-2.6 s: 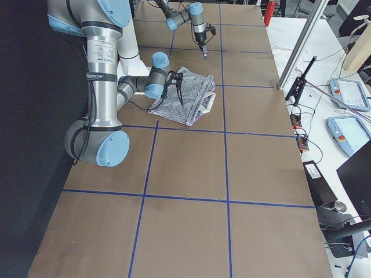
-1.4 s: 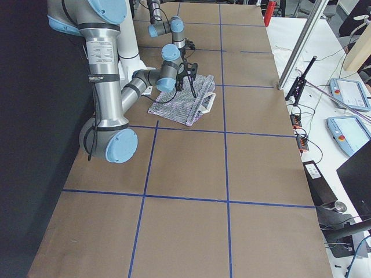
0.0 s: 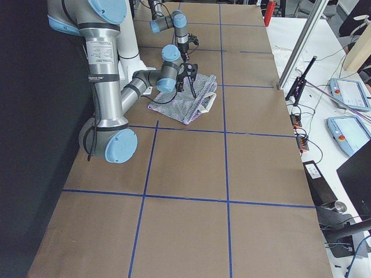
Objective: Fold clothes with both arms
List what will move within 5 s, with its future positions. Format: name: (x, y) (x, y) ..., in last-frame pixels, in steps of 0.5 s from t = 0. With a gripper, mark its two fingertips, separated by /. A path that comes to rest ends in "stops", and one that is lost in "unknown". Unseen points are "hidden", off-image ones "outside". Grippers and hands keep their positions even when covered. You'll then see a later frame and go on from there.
striped shirt: (184, 96) (197, 88) (210, 80) stops
robot's left gripper: (185, 66)/(185, 66) (208, 60)/(208, 60) (235, 60)/(235, 60) (242, 61)/(244, 62) (238, 54)/(242, 60) (227, 42)/(229, 48) (222, 39)/(224, 46) stops
robot's right gripper: (186, 76)/(183, 90) (186, 77)/(183, 91) (186, 78)/(183, 92) (187, 79)/(183, 92) (190, 83)/(187, 95) (192, 76)/(191, 86) (187, 76)/(188, 83) (183, 81)/(185, 88) (181, 86)/(183, 92) stops

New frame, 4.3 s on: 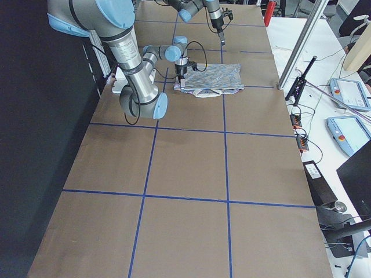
robot's right gripper: (180, 86)/(182, 92) (179, 86)/(181, 92) (181, 89)/(183, 94) (181, 95)/(184, 101) (184, 89)/(187, 96) (191, 81)/(194, 88) (193, 83)/(195, 87) (191, 84)/(192, 88) stops

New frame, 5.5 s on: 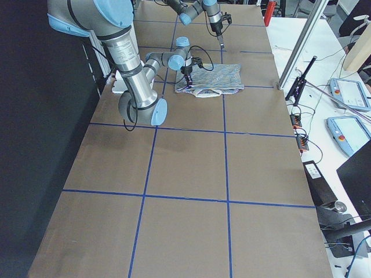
robot's right gripper: (189, 85)/(190, 88) (189, 86)/(190, 88) (189, 87)/(189, 88) (191, 87)/(191, 87) (190, 91)/(190, 91) (189, 92)/(189, 92) (191, 88)/(193, 93) (201, 82)/(205, 90) (204, 85)/(207, 92) (203, 89)/(207, 95) (204, 89)/(207, 96)

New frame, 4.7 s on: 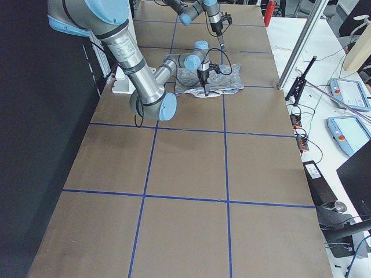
robot's right gripper: (203, 89)/(207, 96) (205, 90)/(209, 97) (207, 98)/(211, 106) (214, 95)/(219, 102) (225, 82)/(229, 90) (224, 82)/(229, 89) (222, 85)/(226, 92) (224, 87)/(228, 93) (226, 90)/(230, 96) (232, 100)/(238, 107) (234, 92)/(241, 99)

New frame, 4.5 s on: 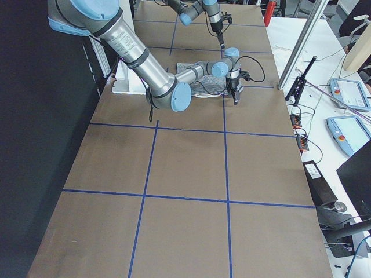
robot's left gripper: (221, 43)/(223, 49) (221, 43)/(222, 49) (206, 49)/(210, 53) (186, 57)/(192, 62) (179, 59)/(185, 65) (175, 61)/(181, 67) (175, 62)/(180, 68) (176, 64)/(179, 67) (178, 66)/(178, 66) (179, 63)/(179, 63) (180, 62)/(180, 62)
robot's right gripper: (233, 100)/(239, 107) (234, 90)/(240, 98) (220, 80)/(223, 90) (210, 76)/(211, 87) (210, 76)/(210, 87) (210, 76)/(210, 87) (209, 76)/(210, 87) (210, 76)/(210, 87) (210, 76)/(210, 87) (209, 75)/(209, 86) (200, 74)/(195, 84)

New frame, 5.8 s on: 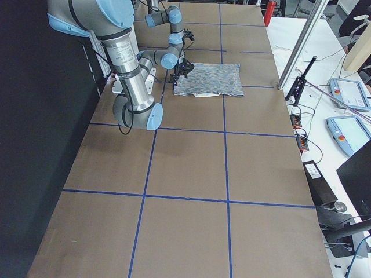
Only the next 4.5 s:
robot's right gripper: (186, 78)/(177, 85) (183, 81)/(174, 88) (182, 82)/(173, 88) (182, 84)/(173, 90) (182, 84)/(174, 90) (181, 86)/(175, 90) (179, 85)/(178, 85) (179, 85)/(179, 85) (182, 83)/(176, 87) (184, 83)/(175, 89)

